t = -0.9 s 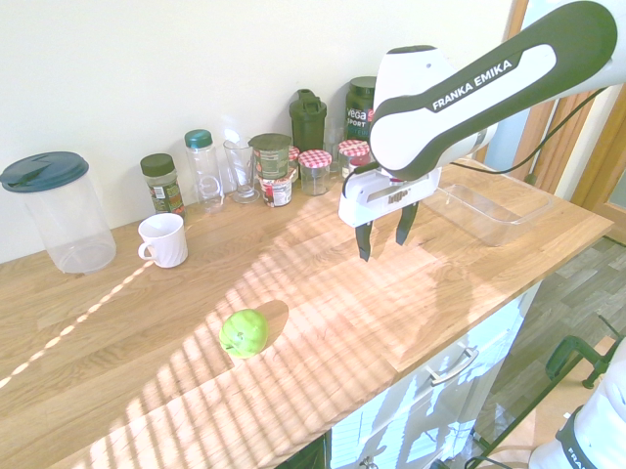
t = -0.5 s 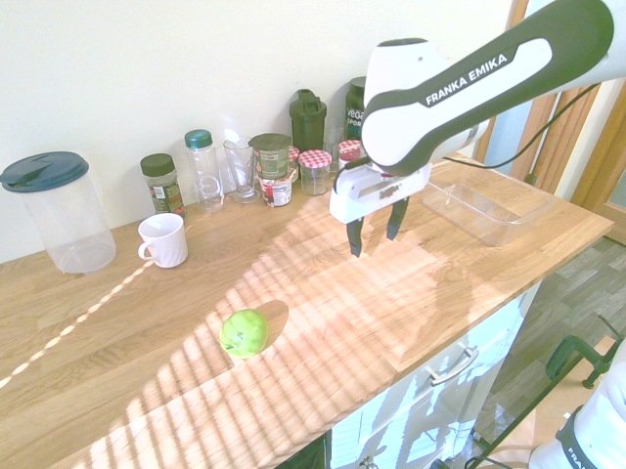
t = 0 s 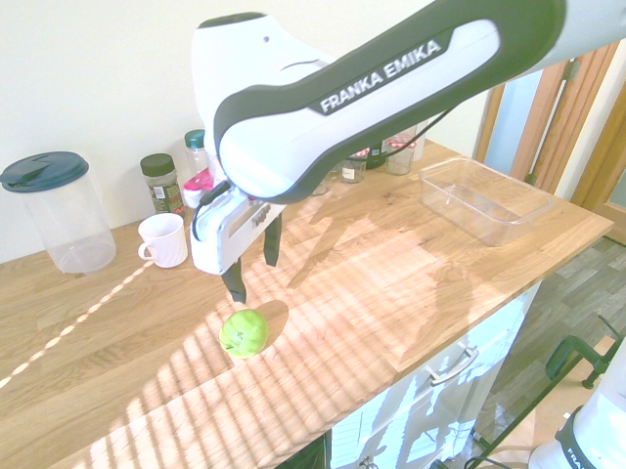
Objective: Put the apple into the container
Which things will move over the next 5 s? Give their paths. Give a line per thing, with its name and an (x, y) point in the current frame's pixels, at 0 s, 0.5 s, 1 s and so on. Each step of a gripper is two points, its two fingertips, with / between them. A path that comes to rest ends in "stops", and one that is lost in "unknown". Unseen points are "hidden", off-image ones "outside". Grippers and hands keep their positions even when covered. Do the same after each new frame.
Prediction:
green apple: (244, 333) (242, 334) (241, 335) (242, 338) (247, 344) (272, 320) (336, 235) (400, 150) (456, 160) (470, 183) (468, 193)
robot gripper: (240, 301)/(271, 264) (240, 326)/(265, 285) (241, 351)/(260, 307) (242, 370)/(256, 323) (242, 375)/(254, 326) (261, 347)/(275, 302) (320, 252)/(345, 223) (379, 157)/(414, 144) (437, 169)/(470, 158) (452, 191)/(483, 181) (450, 190)/(482, 182)

